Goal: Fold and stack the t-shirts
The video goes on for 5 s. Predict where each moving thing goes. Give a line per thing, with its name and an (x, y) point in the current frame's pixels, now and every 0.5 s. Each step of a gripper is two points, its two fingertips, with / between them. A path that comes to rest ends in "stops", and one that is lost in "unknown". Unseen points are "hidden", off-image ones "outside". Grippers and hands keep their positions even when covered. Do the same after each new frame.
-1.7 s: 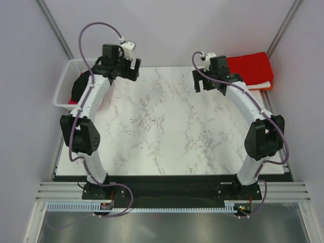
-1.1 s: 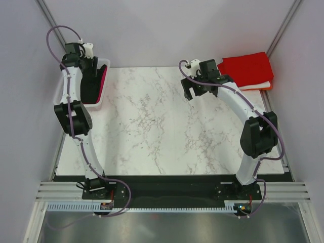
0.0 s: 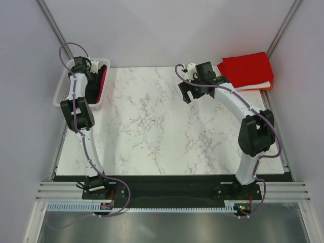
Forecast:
black t-shirt: (89, 85) (89, 76) (100, 59) (143, 73) (174, 110) (176, 118) (176, 118) (176, 114) (177, 106) (180, 108) (183, 110)
robot's left gripper: (95, 89)/(95, 89) (87, 73)/(87, 73) (86, 35)/(86, 35) (145, 50)/(145, 50) (159, 73)/(163, 76) (135, 85)/(141, 87) (133, 87)/(138, 89) (129, 84)/(134, 86) (126, 71)/(132, 74) (147, 90)/(151, 93) (136, 99)/(140, 101)
robot's right gripper: (184, 100)/(196, 92) (186, 83)/(200, 74) (192, 65)/(209, 57) (218, 54)/(238, 48) (208, 80)/(222, 70) (184, 132)/(187, 121) (182, 142)/(183, 134) (180, 117)/(180, 117) (190, 67)/(190, 67) (210, 71)/(210, 70) (189, 114)/(193, 103)

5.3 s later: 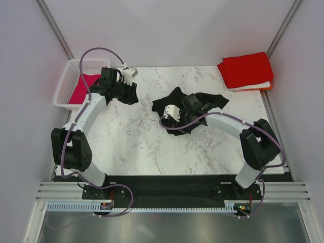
black t-shirt: (187, 109) (187, 109) (186, 106) (179, 87) (164, 88) (177, 103) (179, 108) stops
robot's left gripper: (133, 98)/(138, 100) (132, 100)/(137, 102) (131, 96)/(136, 98) (118, 81)/(124, 83) (112, 71)/(119, 73) (132, 90)/(137, 93) (167, 106)/(170, 110) (161, 94)/(165, 96) (163, 98)/(166, 100) stops
robot's right gripper: (181, 132)/(183, 122) (181, 125)/(181, 123) (175, 94)/(175, 94) (162, 42)/(162, 42) outside (214, 59)/(214, 59) (209, 73)/(209, 73) (212, 77)/(212, 77) (212, 80)/(212, 80) stops

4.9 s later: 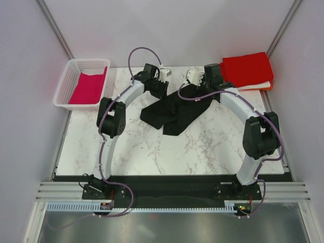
black t-shirt: (179, 108) (179, 108) (177, 106) (175, 99) (174, 92) (171, 109) (175, 122) stops
robot's left gripper: (164, 97)/(167, 99) (164, 101)/(167, 102) (166, 102)/(166, 102) (139, 64)/(139, 64) (131, 71)/(131, 71) (131, 106)/(131, 106) (139, 122)/(141, 123) (139, 111)/(142, 113) (137, 117)/(140, 118) (137, 118)/(139, 119) (136, 120)/(139, 121)
robot's right gripper: (212, 81)/(212, 81) (212, 81)/(212, 81) (213, 81)/(213, 81) (219, 64)/(219, 64) (233, 47)/(233, 47) (230, 75)/(230, 75) (212, 100)/(212, 100) stops

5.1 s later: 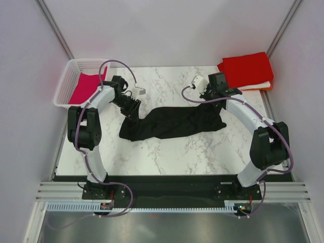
black t-shirt: (175, 122) (175, 122) (174, 119) (173, 107) (168, 107) (182, 117) (182, 136) (177, 147) (173, 135) (174, 122) (174, 122)
robot's left gripper: (136, 120)/(139, 122) (139, 122)/(140, 123) (140, 114)/(140, 114) (127, 93)/(127, 93) (105, 89)/(105, 89) (81, 91)/(81, 91) (102, 85)/(102, 85) (129, 104)/(129, 104) (124, 87)/(124, 87) (124, 83)/(124, 83) (123, 80)/(123, 80)
robot's right gripper: (213, 98)/(213, 98) (213, 99)/(213, 99) (216, 96)/(216, 96) (232, 69)/(232, 69) (261, 67)/(261, 67) (306, 73)/(306, 73) (269, 71)/(269, 71) (218, 92)/(218, 92) (206, 75)/(206, 75) (204, 69)/(204, 69) (212, 71)/(212, 71)

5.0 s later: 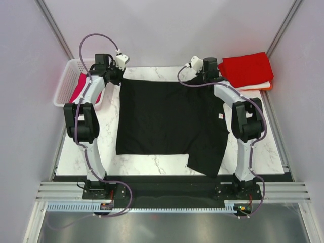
black t-shirt: (174, 121) (174, 124) (174, 126) (174, 127) (174, 129) (174, 130) (174, 130) (176, 128) (176, 128) (175, 126) (174, 120)
robot's left gripper: (123, 80)/(123, 80) (123, 87)/(123, 87) (124, 87)/(124, 87) (124, 90)/(124, 90) (124, 104)/(124, 104) (122, 109)/(122, 109) (117, 91)/(118, 92) (123, 98)/(123, 98) (127, 101)/(127, 101) (126, 101)/(126, 101) (128, 89)/(128, 89)
robot's right gripper: (212, 71)/(212, 71) (217, 78)/(217, 78) (214, 86)/(214, 86) (213, 88)/(213, 88) (210, 105)/(210, 105) (210, 115)/(210, 114) (213, 106)/(215, 103) (215, 104)/(217, 102) (215, 104)/(217, 102) (215, 100)/(217, 99) (215, 95)/(217, 93)

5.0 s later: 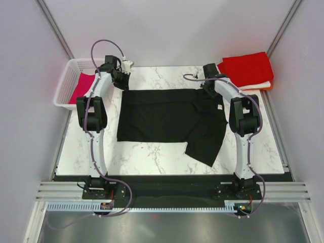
black t-shirt: (174, 120) (174, 120) (174, 120) (174, 120) (174, 120) (174, 120) (174, 120) (174, 120) (174, 120) (174, 116) (174, 112)
robot's left gripper: (128, 89)/(128, 89) (119, 88)/(125, 90) (121, 105)/(133, 107) (119, 112)/(130, 114) (117, 111)/(128, 114) (117, 126)/(126, 130) (115, 136)/(123, 140) (117, 138)/(121, 140) (122, 140)/(122, 140) (121, 131)/(121, 131) (121, 120)/(121, 120)
robot's right gripper: (215, 95)/(217, 93) (214, 118)/(217, 114) (209, 159)/(208, 153) (209, 166)/(207, 162) (211, 168)/(208, 164) (210, 164)/(210, 164) (210, 163)/(210, 163) (209, 162)/(209, 162) (209, 159)/(209, 159) (213, 137)/(213, 137) (215, 111)/(215, 111)

